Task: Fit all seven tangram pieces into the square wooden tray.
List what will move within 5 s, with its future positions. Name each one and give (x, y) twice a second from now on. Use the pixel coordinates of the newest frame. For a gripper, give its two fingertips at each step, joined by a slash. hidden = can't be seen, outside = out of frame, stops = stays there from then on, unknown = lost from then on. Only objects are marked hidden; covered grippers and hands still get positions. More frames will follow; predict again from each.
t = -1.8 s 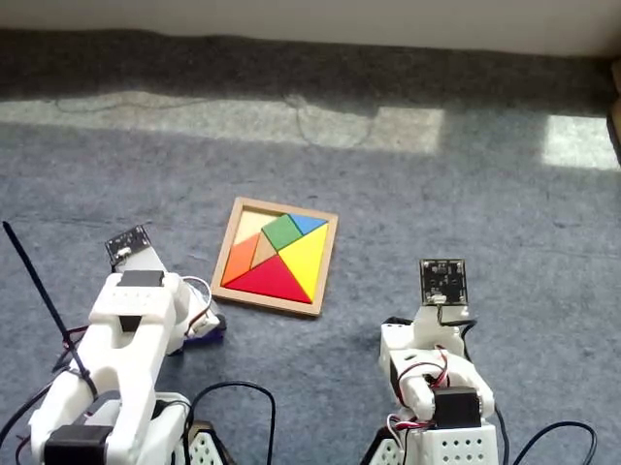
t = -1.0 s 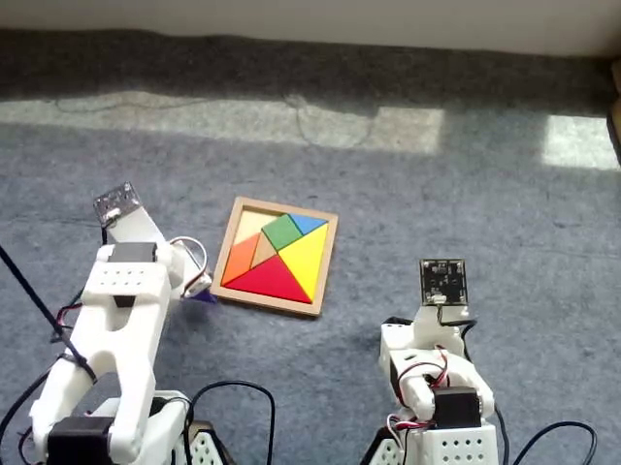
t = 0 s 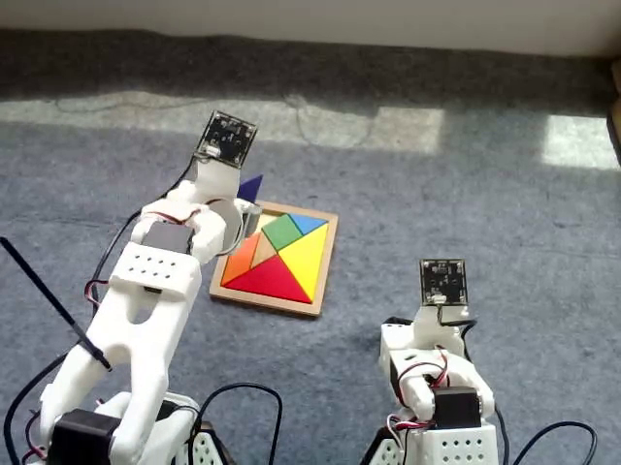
purple triangle tangram piece: (243, 198) (250, 220) (250, 231) (251, 235) (251, 235) (254, 232) (267, 244) hidden hidden hidden hidden
left gripper: (228, 200)/(251, 208) (237, 218)/(260, 228) (235, 219)/(262, 230) (224, 216)/(245, 223) (222, 218)/(236, 222) (233, 222)/(243, 225) (249, 237)/(257, 240) (262, 249)/(269, 253) (272, 253)/(280, 257) (283, 257)/(290, 262) (275, 250)/(286, 257)

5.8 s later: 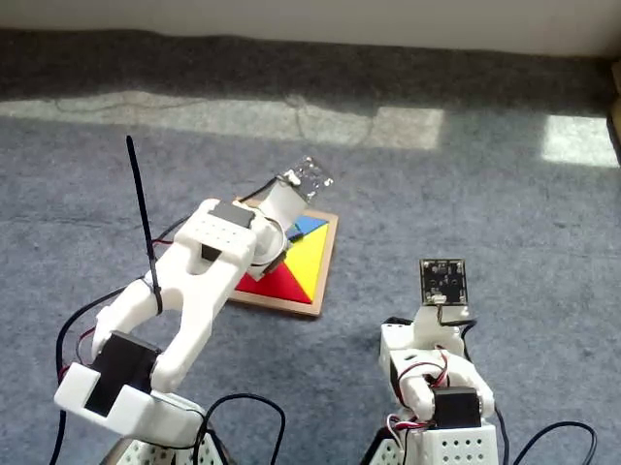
purple triangle tangram piece: (278, 238) (278, 238) hidden (278, 238) (278, 238) (277, 233) (269, 225) (259, 224) (257, 220) stops
left gripper: (262, 238)/(278, 251) (259, 238)/(274, 248) (269, 236)/(284, 246) (263, 231)/(276, 239) (258, 231)/(270, 239) (258, 229)/(268, 233) (250, 223)/(259, 227) (241, 224)/(250, 228) (246, 230)/(255, 234) (246, 229)/(254, 233) (223, 232)/(231, 233)

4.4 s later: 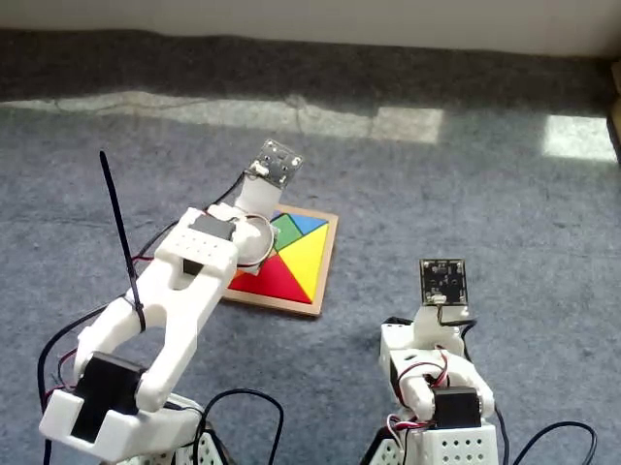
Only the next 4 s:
left gripper: (250, 229)/(259, 232) (228, 231)/(236, 233) (205, 234)/(212, 233) (188, 260)/(195, 260) (178, 285)/(185, 286) (178, 293)/(185, 294) (178, 293)/(185, 294) (178, 307)/(185, 308) (178, 322)/(185, 323)

